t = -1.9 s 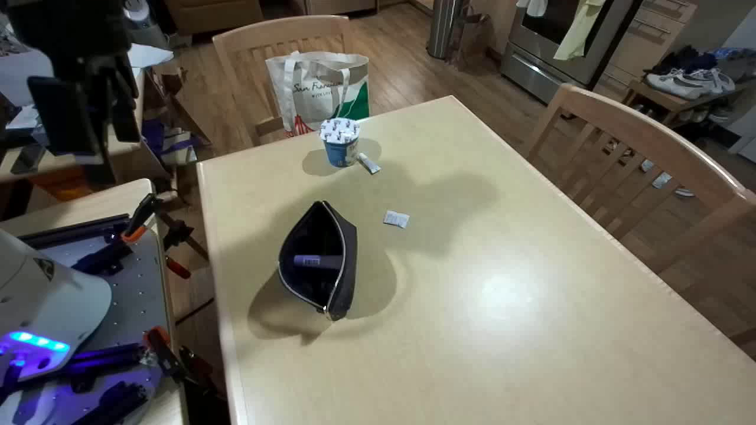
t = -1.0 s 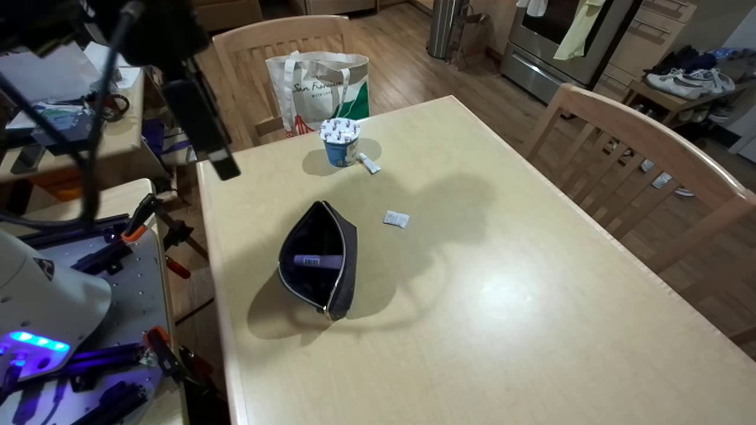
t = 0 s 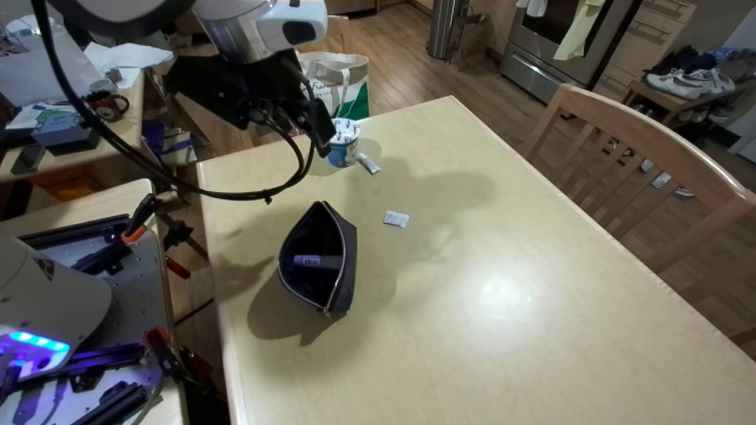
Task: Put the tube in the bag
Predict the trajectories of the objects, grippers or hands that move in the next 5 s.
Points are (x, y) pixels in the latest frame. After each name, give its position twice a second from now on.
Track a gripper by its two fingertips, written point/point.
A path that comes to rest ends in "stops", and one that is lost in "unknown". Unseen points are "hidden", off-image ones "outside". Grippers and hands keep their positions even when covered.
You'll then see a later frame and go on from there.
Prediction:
silver squeeze tube: hidden hidden hidden hidden hidden hidden hidden hidden (332, 221) (320, 204) (308, 187)
gripper: (324, 154)/(289, 133) (294, 178)/(255, 156) (319, 205)/(281, 189) (329, 194)/(292, 180) (333, 206)/(296, 191) (333, 208)/(297, 193) (331, 222)/(304, 207) (329, 217)/(319, 211) (328, 209)/(320, 205) (332, 177)/(322, 174) (320, 167)/(311, 164)

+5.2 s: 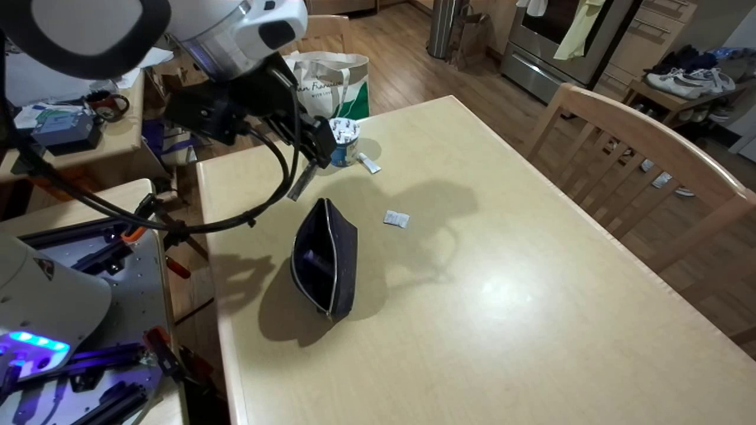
silver squeeze tube: (304, 181) (301, 188) (273, 203) (258, 219) (270, 237) (281, 255) (302, 255) hidden hidden hidden hidden
gripper: (328, 167)/(320, 163) (329, 174)/(321, 171) (293, 196)/(282, 192) (279, 199)/(266, 195) (278, 224)/(263, 222) (293, 240)/(278, 240) (309, 237)/(295, 238) (334, 234)/(315, 236) (343, 227)/(298, 231) (308, 215)/(250, 204) (300, 177)/(248, 153)

